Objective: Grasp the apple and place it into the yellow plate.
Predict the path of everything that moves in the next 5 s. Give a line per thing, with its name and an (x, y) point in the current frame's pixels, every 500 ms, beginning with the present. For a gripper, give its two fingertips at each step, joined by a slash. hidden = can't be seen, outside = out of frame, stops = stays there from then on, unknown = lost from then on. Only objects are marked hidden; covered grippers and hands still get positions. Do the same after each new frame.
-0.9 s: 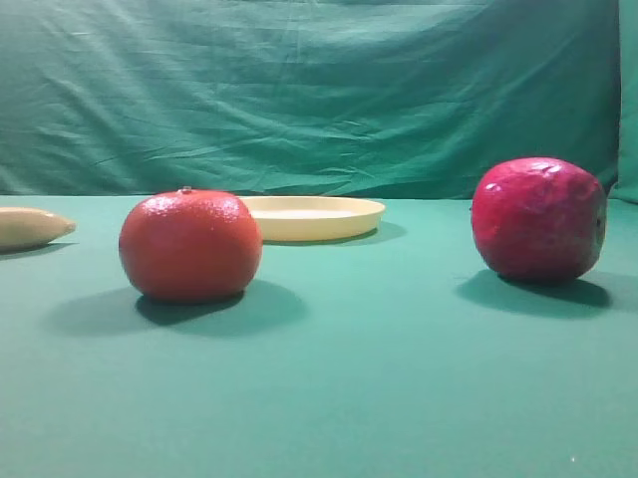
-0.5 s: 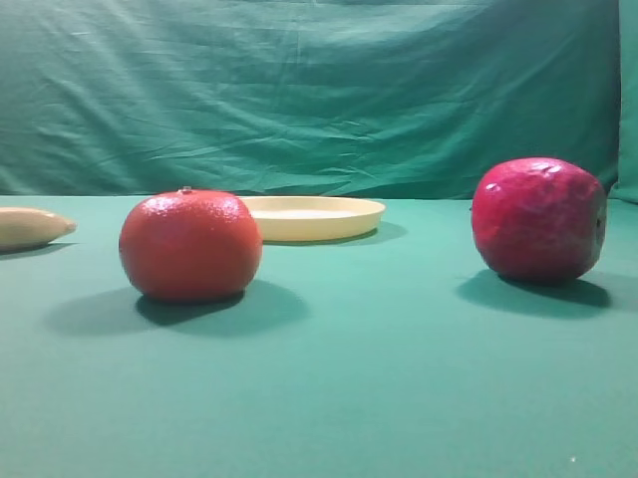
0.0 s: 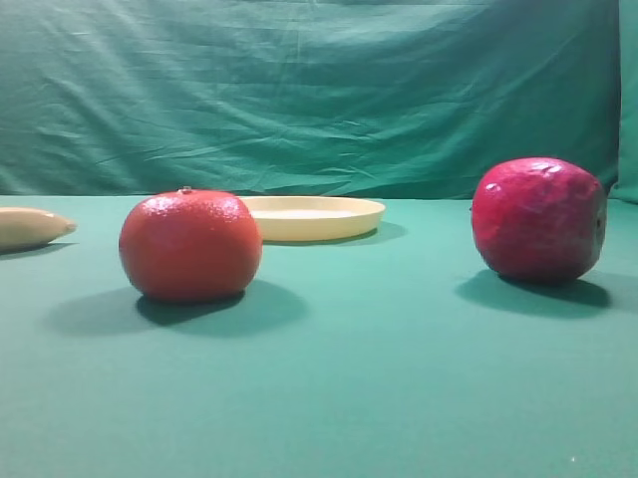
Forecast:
pinkish-red apple: (539, 219) (539, 219) (539, 219) (539, 219) (539, 219) (539, 219) (539, 219) (546, 217) (493, 144) (386, 70) (322, 103)
black robot gripper: outside outside outside outside outside outside (558, 118)/(634, 118) (518, 216)/(612, 211) (455, 165)/(536, 162) (351, 84)/(419, 92) (289, 115)/(355, 122)

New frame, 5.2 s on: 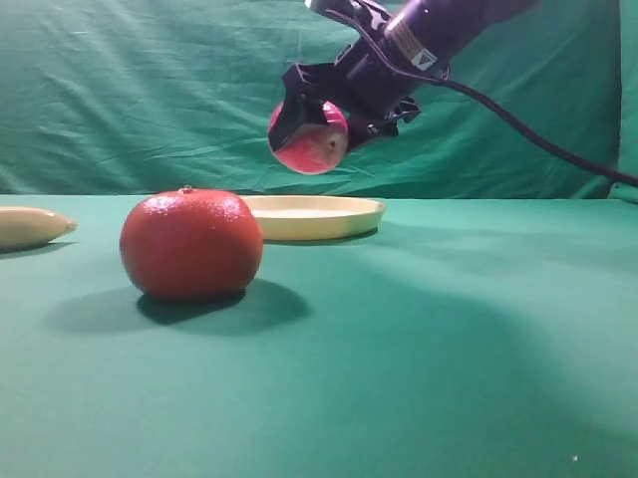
pinkish-red apple: (308, 135) (299, 182) (286, 182) (306, 184) (293, 183) (302, 184) (298, 183) stops

